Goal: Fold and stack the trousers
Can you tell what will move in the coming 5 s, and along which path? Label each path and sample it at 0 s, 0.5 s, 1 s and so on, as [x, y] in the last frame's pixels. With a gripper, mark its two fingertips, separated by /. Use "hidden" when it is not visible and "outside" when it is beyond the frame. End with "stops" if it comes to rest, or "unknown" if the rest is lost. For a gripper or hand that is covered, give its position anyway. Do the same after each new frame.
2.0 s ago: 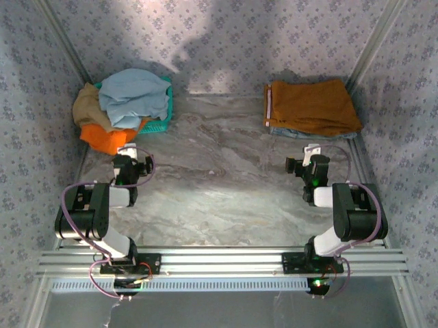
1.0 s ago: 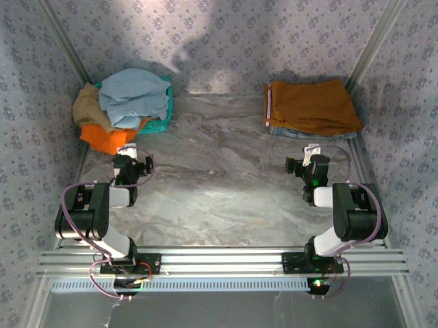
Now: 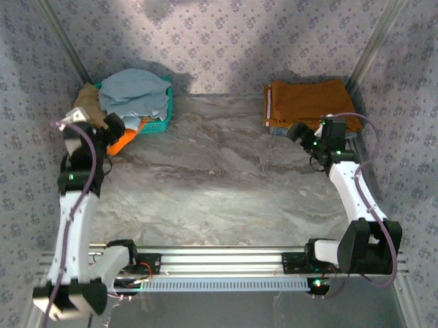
light blue trousers: [134, 97] [134, 97] [134, 97] [139, 95] [167, 92] [221, 127] [218, 140] [166, 152] [164, 157] [164, 161] [165, 165]
robot's left gripper: [92, 134]/[114, 118] [108, 123]/[129, 110] [114, 114]/[129, 107] [126, 95]/[128, 94] [168, 63]/[170, 64] [249, 102]/[251, 104] [222, 128]/[224, 128] [100, 178]/[119, 158] [152, 149]/[177, 144] [155, 150]/[156, 150] [134, 163]/[136, 162]
robot's right gripper: [292, 131]/[310, 144] [269, 138]/[290, 145] [267, 141]/[289, 147] [267, 141]/[289, 148] [269, 139]/[291, 146] [301, 137]/[320, 152] [307, 141]/[325, 158] [278, 144]/[298, 156] [270, 146]/[290, 156] [218, 143]/[239, 146] [189, 149]/[206, 148]

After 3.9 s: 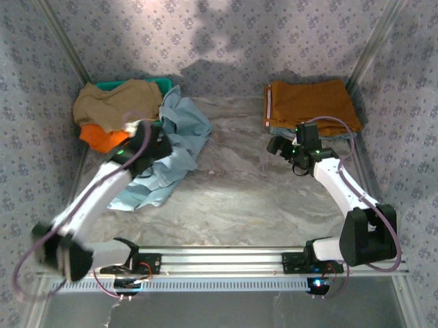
light blue trousers: [164, 156] [164, 160] [165, 164] [170, 168] [210, 178] [203, 174] [198, 174] [197, 174] [197, 174] [190, 173] [193, 174]
robot's left gripper: [137, 153]/[162, 144] [162, 150]/[163, 150] [135, 160]/[136, 160] [144, 165]/[145, 164] [189, 177]/[190, 177] [153, 146]/[158, 143] [150, 155]/[172, 147] [187, 177]/[201, 179] [187, 174]/[187, 174] [105, 171]/[114, 162] [139, 167]/[157, 157]
robot's right gripper: [272, 146]/[292, 157] [234, 145]/[255, 149] [187, 146]/[206, 145] [218, 159]/[218, 159] [272, 159]/[272, 159] [251, 116]/[254, 116] [237, 133]/[254, 133] [239, 165]/[254, 165] [236, 169]/[251, 169] [233, 168]/[247, 168] [233, 168]/[247, 168]

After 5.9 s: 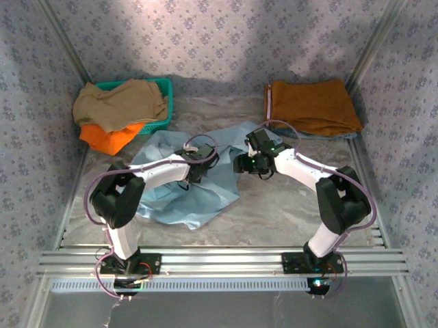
light blue trousers: [195, 175] [188, 175] [184, 175] [184, 175] [185, 174] [189, 172] [194, 170] stops
robot's left gripper: [182, 173]/[182, 173] [139, 153]/[139, 153] [90, 159]/[112, 144] [116, 200]/[137, 183] [124, 220]/[140, 205] [135, 206]/[135, 206] [103, 166]/[103, 166] [105, 183]/[105, 183] [108, 180]/[108, 180] stops
robot's right gripper: [237, 167]/[251, 168] [235, 168]/[249, 169] [225, 166]/[240, 166] [221, 167]/[235, 167] [231, 161]/[231, 161] [243, 155]/[244, 155] [281, 136]/[281, 136] [265, 116]/[272, 118] [277, 136]/[291, 143] [258, 152]/[272, 162] [272, 146]/[281, 155]

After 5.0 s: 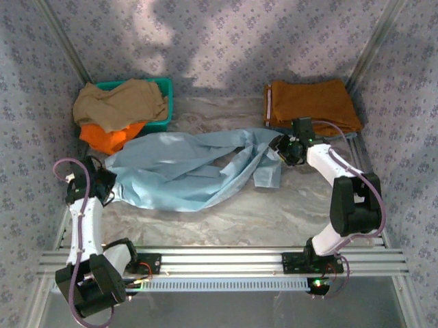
light blue trousers: [194, 167] [194, 167] [193, 164] [195, 163] [201, 175] [206, 184] [209, 181] [211, 178] [211, 179] [212, 180] [214, 183]
robot's left gripper: [109, 180]/[109, 180] [108, 178]/[108, 177] [108, 177]/[108, 177] [100, 158]/[100, 158] [98, 192]/[104, 169] [141, 180]/[155, 164] [142, 187]/[153, 171] [128, 180]/[141, 163] [136, 200]/[150, 183] [136, 206]/[150, 188] [145, 185]/[160, 170]
robot's right gripper: [272, 147]/[281, 155] [266, 141]/[278, 153] [272, 144]/[272, 145] [295, 114]/[295, 114] [294, 178]/[309, 186] [296, 167]/[302, 173] [313, 170]/[313, 170] [323, 155]/[330, 167] [322, 187]/[328, 201] [340, 207]/[340, 208] [302, 170]/[310, 178]

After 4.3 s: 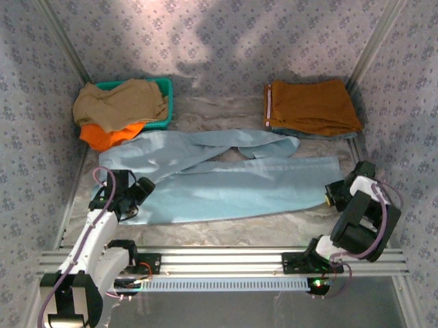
light blue trousers: [211, 179] [213, 182] [215, 185] [216, 193] [216, 197] stops
robot's left gripper: [136, 204]/[150, 187] [136, 195]/[150, 178] [155, 181]/[170, 168] [144, 207]/[157, 192] [136, 194]/[149, 177] [143, 160]/[158, 144] [145, 152]/[145, 152] [136, 145]/[137, 145] [135, 162]/[148, 147] [134, 158]/[145, 147] [123, 168]/[136, 154]
robot's right gripper: [328, 199]/[328, 200] [332, 195]/[337, 206] [273, 171]/[273, 172] [284, 201]/[284, 202] [288, 168]/[297, 177] [275, 141]/[284, 152] [281, 140]/[281, 141] [289, 123]/[290, 123] [297, 127]/[297, 127] [295, 138]/[295, 138] [301, 138]/[301, 138]

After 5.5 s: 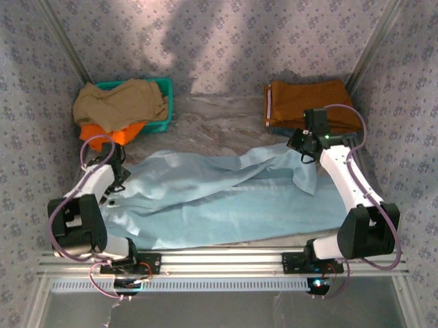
robot's left gripper: [101, 197]/[117, 178] [115, 179]/[126, 165] [143, 165]/[145, 164] [162, 194]/[178, 187] [168, 206]/[188, 198] [181, 205]/[203, 205] [161, 210]/[184, 207] [158, 204]/[177, 198] [160, 203]/[174, 194] [154, 186]/[154, 186] [125, 151]/[125, 151]
robot's right gripper: [297, 143]/[297, 143] [292, 147]/[292, 147] [288, 148]/[288, 148] [286, 153]/[286, 153] [290, 153]/[290, 153] [290, 152]/[290, 152] [289, 151]/[289, 151] stops

